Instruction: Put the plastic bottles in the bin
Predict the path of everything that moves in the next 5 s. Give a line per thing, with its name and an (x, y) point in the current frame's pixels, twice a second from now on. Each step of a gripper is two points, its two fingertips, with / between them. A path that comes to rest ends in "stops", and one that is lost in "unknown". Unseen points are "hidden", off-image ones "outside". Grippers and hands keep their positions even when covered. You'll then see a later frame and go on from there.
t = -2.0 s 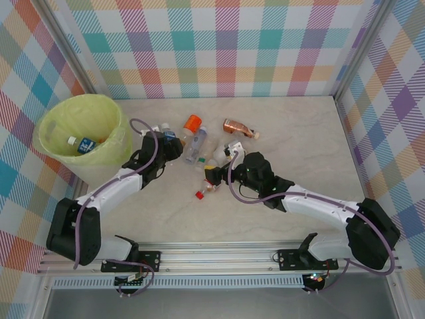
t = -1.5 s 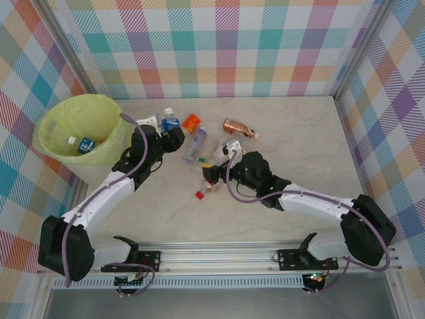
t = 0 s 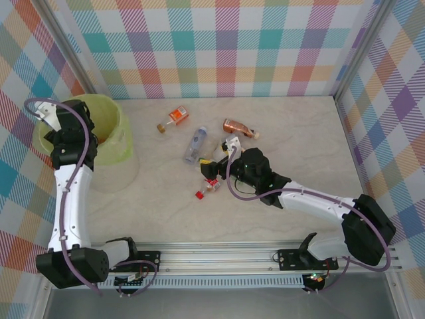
orange-label bottle: (173, 119) (175, 121) (179, 125) (181, 129) (182, 129) (183, 130) (185, 131) (183, 129) (181, 123) (173, 111) (143, 104)
robot's left gripper: (54, 132)/(71, 116) (49, 142)/(69, 119) (82, 113)/(109, 96) (159, 104)/(184, 104) (173, 123)/(194, 129) (175, 121)/(193, 126) (180, 128)/(193, 132) (179, 132)/(190, 134) (179, 120)/(190, 121) (174, 109)/(186, 109) (141, 99)/(156, 98)
robot's right gripper: (201, 161)/(220, 148) (201, 161)/(220, 148) (203, 158)/(223, 147) (216, 158)/(238, 152) (228, 162)/(250, 158) (230, 163)/(253, 159) (232, 163)/(254, 159) (230, 164)/(253, 160) (222, 169)/(243, 162) (212, 162)/(233, 153) (207, 154)/(227, 145)

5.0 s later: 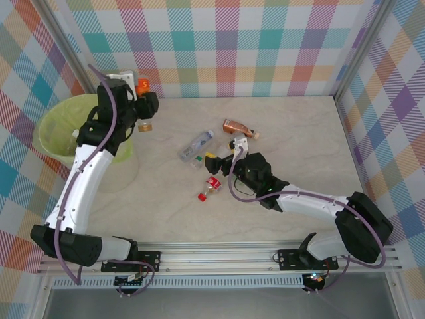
orange-label bottle: (143, 104) (102, 104) hidden hidden hidden hidden hidden hidden hidden hidden hidden
robot's left gripper: (136, 99)/(151, 97) (91, 100)/(107, 93) (73, 109)/(92, 93) (86, 108)/(107, 90) (114, 104)/(132, 89) (154, 117)/(168, 107) (161, 118)/(176, 111) (165, 122)/(182, 115) (182, 127)/(199, 121) (202, 135)/(216, 132) (209, 134)/(214, 133)
robot's right gripper: (207, 153)/(227, 145) (207, 153)/(228, 144) (209, 154)/(229, 145) (216, 158)/(237, 153) (232, 163)/(255, 166) (232, 169)/(253, 176) (237, 174)/(256, 181) (243, 178)/(255, 180) (234, 166)/(245, 166) (212, 167)/(220, 162) (207, 166)/(215, 160)

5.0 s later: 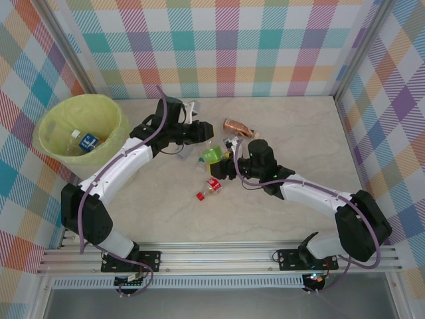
green-label bottle: (212, 153) (205, 147) (160, 109) (110, 108) (95, 131) (97, 142) (97, 142) hidden (95, 145) stops
robot's left gripper: (209, 134)/(214, 133) (207, 133)/(213, 133) (164, 89)/(173, 90) (66, 81)/(76, 76) (67, 118)/(76, 108) (81, 117)/(96, 97) (114, 102)/(136, 88) (167, 112)/(190, 112) (176, 131)/(196, 135) (182, 135)/(197, 140) (183, 139)/(196, 143)
robot's right gripper: (207, 166)/(215, 160) (204, 167)/(217, 157) (215, 161)/(233, 152) (216, 160)/(234, 152) (216, 161)/(234, 152) (216, 161)/(234, 152) (217, 160)/(235, 152) (226, 157)/(247, 154) (231, 158)/(253, 157) stops

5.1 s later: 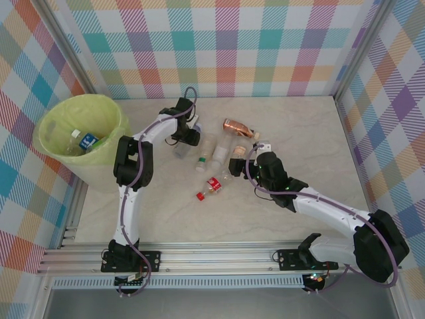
pale blue water bottle: (187, 141) (188, 134) (184, 112) (157, 98) (115, 105) (80, 113) (68, 122) (62, 132) stops
robot's left gripper: (183, 139)/(195, 142) (180, 133)/(189, 135) (182, 108)/(191, 110) (143, 90)/(155, 90) (78, 100)/(91, 96) (64, 110)/(75, 105) (53, 120)/(75, 105) (85, 110)/(113, 95) (138, 109)/(164, 103) (164, 132)/(183, 128) (156, 134)/(177, 132)
robot's right gripper: (233, 160)/(255, 159) (234, 160)/(256, 160) (234, 160)/(255, 160) (226, 157)/(247, 155) (225, 155)/(245, 148) (225, 155)/(246, 148) (225, 156)/(246, 149) (226, 157)/(247, 150) (236, 152)/(259, 151) (219, 172)/(240, 180) (217, 175)/(233, 184)

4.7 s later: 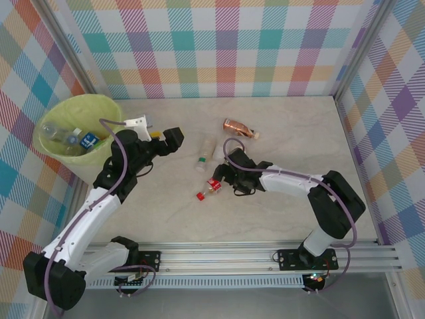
cola bottle with red cap: (214, 185) (220, 186) (216, 173) (211, 160) (206, 148) (201, 138) (191, 123) (145, 94) (87, 88) (82, 106) hidden
robot's left gripper: (161, 133)/(181, 129) (159, 134)/(181, 130) (154, 147)/(175, 138) (171, 149)/(190, 142) (190, 152)/(204, 154) (198, 157)/(205, 158) (195, 150)/(200, 151) (154, 113)/(162, 112) (89, 116)/(97, 112) (73, 134)/(91, 121) (82, 133)/(104, 120)
robot's right gripper: (218, 176)/(238, 185) (217, 177)/(232, 185) (218, 176)/(229, 181) (210, 153)/(220, 156) (202, 130)/(211, 133) (198, 123)/(206, 126) (201, 121)/(216, 125) (234, 131)/(255, 138) (235, 134)/(257, 141) stops

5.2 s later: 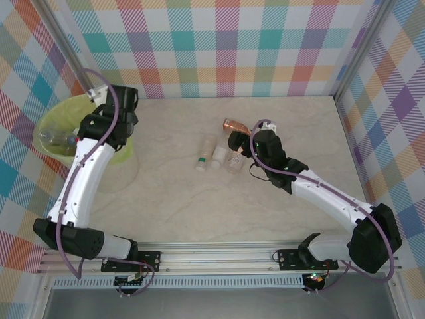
clear bottle with peach label: (238, 156) (238, 156) (238, 156) (238, 156) (241, 156) (240, 154) (222, 147) (210, 145) (190, 133) (136, 111) hidden
robot's left gripper: (99, 122)/(121, 112) (167, 116)/(189, 114) (193, 130)/(211, 130) (192, 131)/(205, 126) (190, 129)/(203, 123) (185, 132)/(201, 123) (201, 138)/(214, 129) (207, 133)/(214, 129) (188, 119)/(198, 116) (112, 88)/(131, 83) (64, 94)/(82, 86)
robot's right gripper: (234, 135)/(256, 141) (234, 137)/(256, 143) (234, 156)/(256, 161) (230, 161)/(248, 166) (234, 162)/(246, 165) (237, 163)/(249, 165) (215, 160)/(225, 156) (205, 160)/(213, 154) (211, 150)/(229, 140) (218, 150)/(238, 141) (219, 148)/(240, 140)

